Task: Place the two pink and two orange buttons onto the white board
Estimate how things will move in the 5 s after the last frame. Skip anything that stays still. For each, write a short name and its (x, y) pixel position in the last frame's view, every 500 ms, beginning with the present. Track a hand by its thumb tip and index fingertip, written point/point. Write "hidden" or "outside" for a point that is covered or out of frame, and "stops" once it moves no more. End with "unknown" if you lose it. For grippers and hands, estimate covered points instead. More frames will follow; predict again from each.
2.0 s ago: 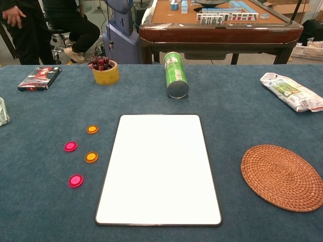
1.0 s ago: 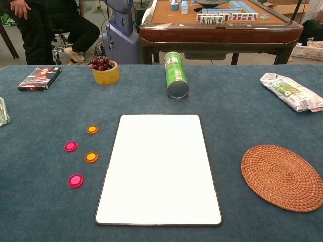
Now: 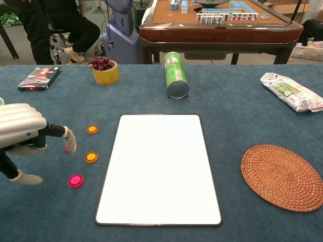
pink button: (76, 180) (76, 180) (76, 180) (76, 180) (76, 180) (76, 180) (75, 181) (77, 180) (99, 166) (121, 172) (130, 176)
white robot hand: (41, 180)/(72, 151) (55, 184)/(83, 158) (60, 186)/(84, 163) (63, 186)/(83, 166) (67, 186)/(84, 170) (66, 188)/(82, 173) (67, 188)/(82, 174) (69, 186)/(83, 174) (93, 172)/(105, 160) (108, 173)/(131, 153) (96, 157)/(119, 136)

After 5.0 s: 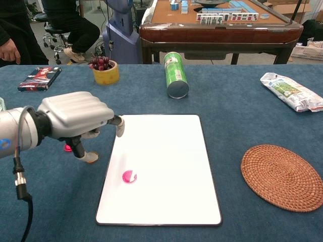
pink button: (71, 146) (71, 146) (71, 146) (71, 146) (71, 146) (71, 146) (70, 147) (71, 145) (90, 143) (119, 148) (124, 150)
white robot hand: (96, 157)/(119, 136) (73, 150)/(90, 133) (68, 153)/(82, 138) (67, 153)/(80, 139) (67, 154)/(79, 140) (66, 153)/(76, 141) (67, 153)/(76, 142) (67, 151)/(77, 141) (86, 150)/(97, 139) (116, 155)/(127, 144) (119, 154)/(132, 142)

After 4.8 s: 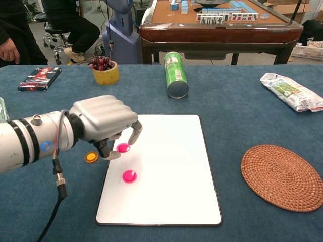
pink button: (123, 148) (126, 154) (128, 158) stops
orange button: (91, 157) (91, 157) (91, 157) (91, 157) (91, 157) (91, 157) (91, 157) (91, 157) (91, 157) (93, 154) (110, 147)
white robot hand: (119, 155)/(130, 144) (119, 153)/(135, 140) (108, 150)/(125, 137) (90, 152)/(105, 140) (90, 160)/(104, 148) (88, 162)/(100, 151) (88, 164)/(99, 153) (87, 163)/(99, 153) (86, 162)/(97, 152) (89, 160)/(99, 150) (105, 153)/(116, 142)

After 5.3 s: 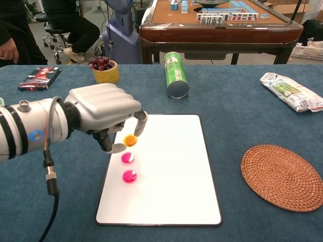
orange button: (130, 140) (159, 155) (172, 165) (172, 173) stops
white robot hand: (125, 147)/(137, 135) (154, 162)/(167, 150) (165, 168)/(180, 155) (149, 155)/(174, 136) (105, 127)/(122, 111) (89, 125)/(102, 112) (87, 131)/(99, 118) (88, 134)/(99, 121) (89, 134)/(98, 123) stops

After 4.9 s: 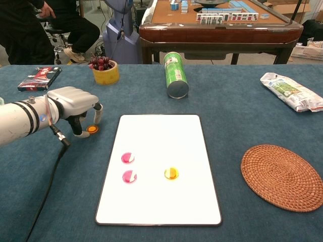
orange button: (92, 129) (92, 129) (92, 130) (93, 129) (105, 127) (129, 129) (149, 135) (161, 142) (165, 147) (167, 154) (167, 154)
white robot hand: (88, 134)/(96, 124) (88, 135)/(95, 125) (88, 135)/(94, 126) (89, 134)/(95, 125) (101, 132)/(108, 123) (124, 135)/(133, 124) (144, 141)/(152, 130) (156, 147)/(165, 137) (160, 150)/(169, 139) (158, 149)/(170, 135) (143, 138)/(159, 118)

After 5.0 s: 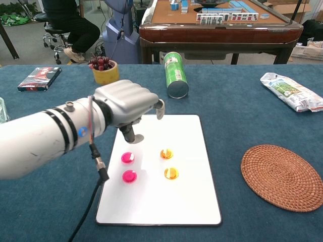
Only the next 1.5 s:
white robot hand: (143, 138)/(159, 118) (78, 97)/(97, 72) outside outside

